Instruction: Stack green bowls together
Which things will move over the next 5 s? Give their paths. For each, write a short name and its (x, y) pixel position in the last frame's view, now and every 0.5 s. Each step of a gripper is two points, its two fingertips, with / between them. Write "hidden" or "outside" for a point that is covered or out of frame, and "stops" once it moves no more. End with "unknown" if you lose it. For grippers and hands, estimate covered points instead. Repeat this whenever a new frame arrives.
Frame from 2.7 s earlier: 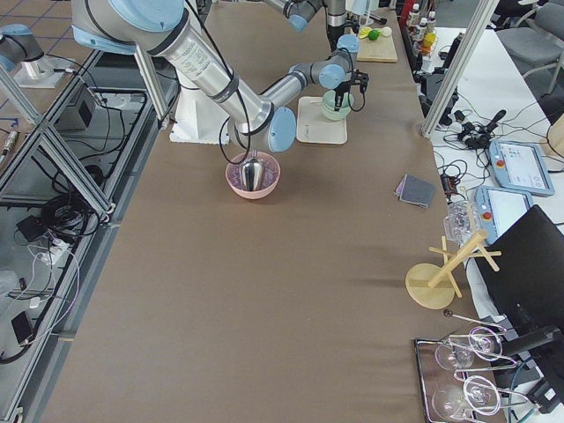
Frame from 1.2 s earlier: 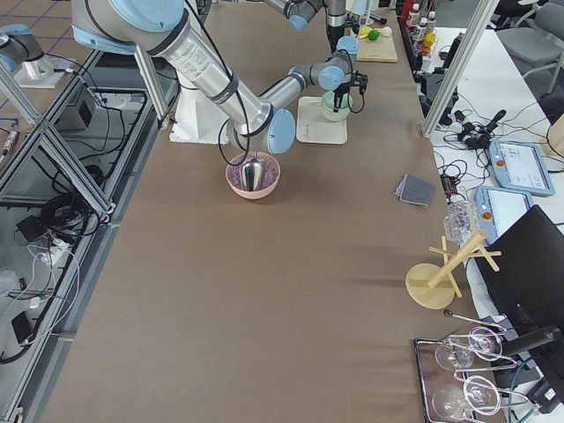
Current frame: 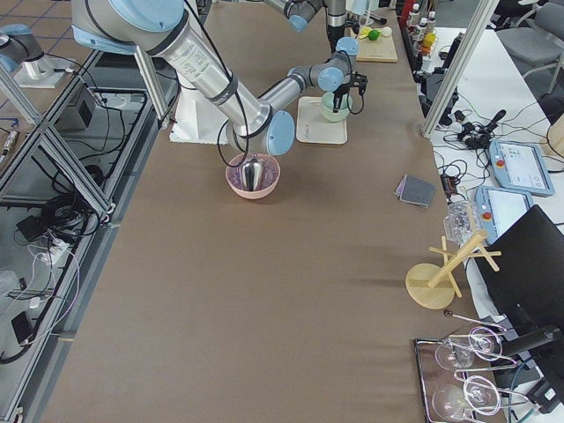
robot's left gripper: (334, 57)/(337, 66) (334, 57)/(337, 66) (334, 57)/(337, 66) (335, 56)/(338, 65) (335, 53)/(338, 61) (338, 36)/(340, 45) (341, 14)/(342, 23) (336, 5)/(338, 13) outside/(332, 7) outside/(324, 2) outside
robot's right gripper: (335, 112)/(335, 112) (334, 112)/(334, 112) (334, 108)/(334, 115) (335, 102)/(333, 117) (335, 108)/(333, 125) (343, 134)/(343, 152) (350, 177)/(356, 198) (341, 226)/(348, 251) (326, 255)/(331, 284) (322, 261)/(325, 291) (323, 259)/(325, 289)

